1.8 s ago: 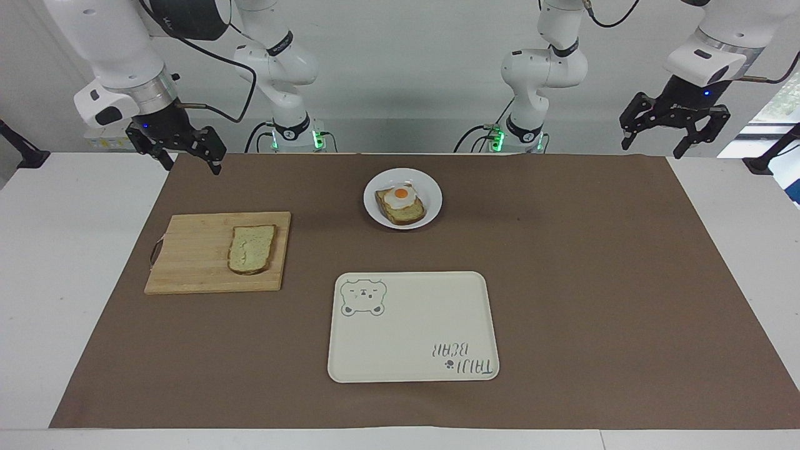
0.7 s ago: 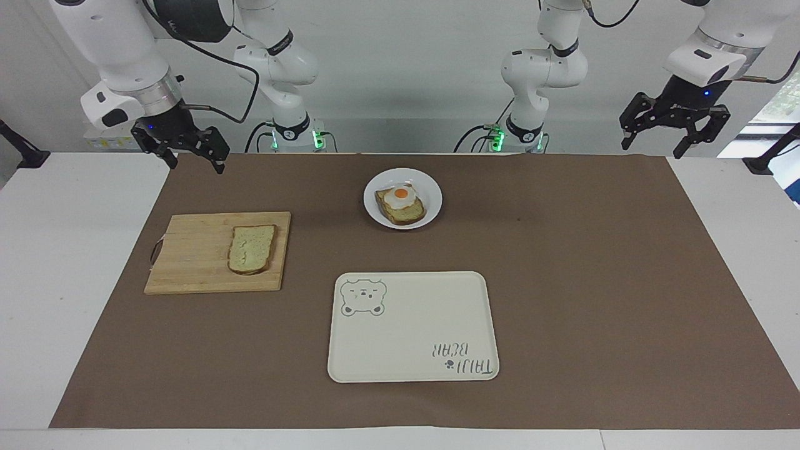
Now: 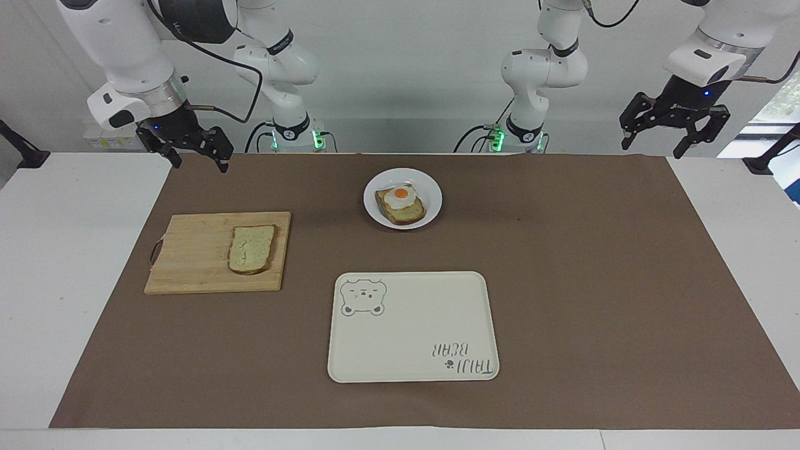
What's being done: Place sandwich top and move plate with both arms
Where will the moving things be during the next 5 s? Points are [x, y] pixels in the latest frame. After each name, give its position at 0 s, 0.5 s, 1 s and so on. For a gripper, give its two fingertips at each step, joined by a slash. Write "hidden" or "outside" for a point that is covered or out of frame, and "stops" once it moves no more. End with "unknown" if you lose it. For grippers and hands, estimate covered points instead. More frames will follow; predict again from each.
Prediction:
plain bread slice: [252, 249] [252, 249] [252, 249] [252, 249] [252, 249] [252, 249] [251, 246] [265, 232] [330, 221] [384, 207] [401, 189]
left gripper: [178, 166]/[225, 171] [184, 168]/[231, 173] [190, 194]/[235, 197] [199, 230]/[241, 232] [216, 248]/[244, 247] [231, 252]/[243, 251] [233, 246]/[240, 244] [247, 232]/[253, 228] [313, 219]/[320, 214] [369, 205]/[377, 198] [386, 190]/[396, 183]

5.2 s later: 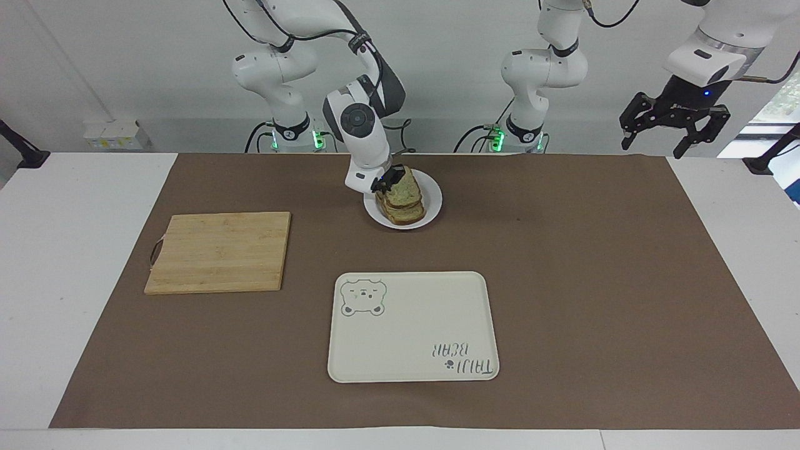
plain bread slice: [400, 188] [396, 191] [396, 191] [396, 191] [396, 191] [396, 191] [396, 191] [394, 190] [400, 191] [419, 204] [429, 230]
white round plate: [402, 199] [402, 199] [402, 199] [402, 199] [402, 199] [402, 199] [402, 199] [400, 198] [406, 200] [426, 212] [437, 240]
toast with fried egg: [400, 205] [400, 205] [400, 205] [400, 205] [400, 205] [400, 205] [400, 205] [398, 204] [403, 206] [424, 221] [433, 249]
left gripper: [385, 190]/[395, 183] [367, 198]/[394, 187] [329, 208]/[369, 197] [248, 215]/[293, 211] [182, 176]/[231, 179] [165, 164]/[215, 169] stops
right gripper: [625, 149]/[676, 157] [625, 149]/[676, 157] [612, 147]/[662, 158] [553, 147]/[595, 166] [491, 171]/[523, 189] [446, 191]/[474, 203] [431, 197]/[455, 206] [425, 193]/[435, 196] [432, 196]/[441, 199] [454, 207]/[463, 211] [467, 234]/[476, 239]

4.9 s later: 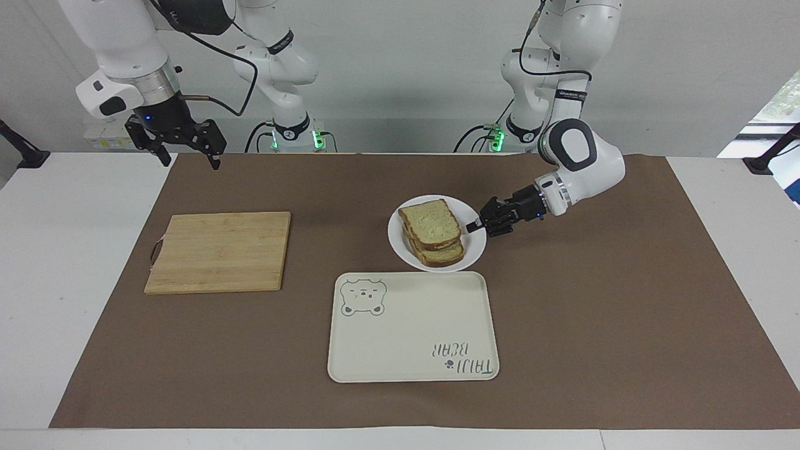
plain bread slice: [430, 224] [426, 268] [417, 300] [408, 306] stops
white round plate: [438, 234] [434, 278] [426, 311] [417, 317] stops
toast with fried egg: [434, 243] [430, 288] [422, 322] [413, 328] stops
right gripper: [468, 228]/[476, 233] [465, 270]/[474, 274] [458, 300]/[468, 303] [448, 306]/[458, 309] [446, 303]/[460, 310] [486, 297]/[515, 314] [550, 260]/[589, 277] [597, 199]/[643, 216] [630, 161]/[683, 172] [637, 144]/[690, 154] [621, 126]/[672, 136]

